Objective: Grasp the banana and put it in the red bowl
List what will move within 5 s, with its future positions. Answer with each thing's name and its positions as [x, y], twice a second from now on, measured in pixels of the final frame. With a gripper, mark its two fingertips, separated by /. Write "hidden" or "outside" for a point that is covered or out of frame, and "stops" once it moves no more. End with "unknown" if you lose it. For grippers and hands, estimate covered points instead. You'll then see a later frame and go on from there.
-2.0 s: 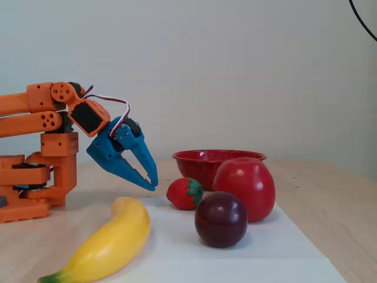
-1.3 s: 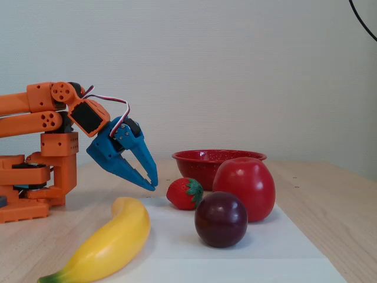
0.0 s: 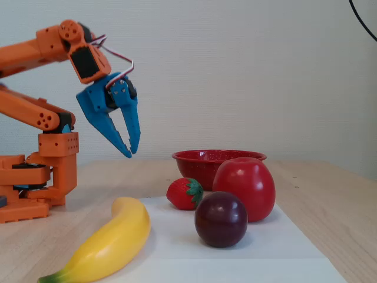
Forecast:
yellow banana: [108, 244] [108, 244] [108, 244] [108, 244] [108, 244] [108, 244] [108, 244] [105, 243] [107, 223] [126, 173] [145, 124]
blue robot gripper: [130, 157]/[134, 153] [125, 141]/[131, 139] [116, 158]/[123, 156] [104, 188]/[165, 174] [94, 216]/[197, 185] [95, 233]/[205, 187] [92, 240]/[201, 204] [94, 239]/[165, 236] [106, 222]/[152, 227] [126, 182]/[168, 184] [146, 143]/[185, 142]

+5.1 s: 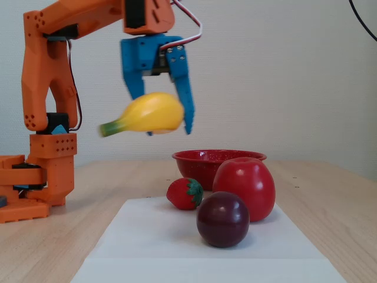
yellow banana: [148, 114] [185, 101] [181, 102] [194, 119] [204, 132] [214, 145] [218, 152] [214, 152] [211, 151] [211, 151] [216, 152]
blue robot gripper: [150, 135]/[188, 134] [178, 118]/[208, 114] [178, 115]/[202, 109] [191, 129]/[211, 115] [194, 127]/[209, 116] [196, 124]/[206, 118] [190, 115]/[196, 111] [171, 95]/[175, 91] [159, 114]/[163, 109] [166, 150]/[169, 146] [172, 182]/[174, 177]

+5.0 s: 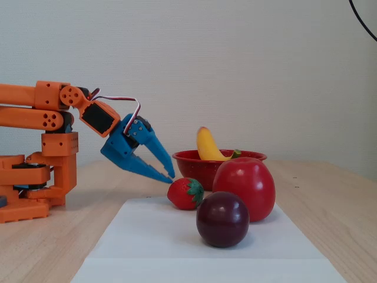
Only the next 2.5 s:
blue robot gripper: [172, 182]/[174, 177] [158, 187]/[161, 182] [154, 190]/[156, 186] stops

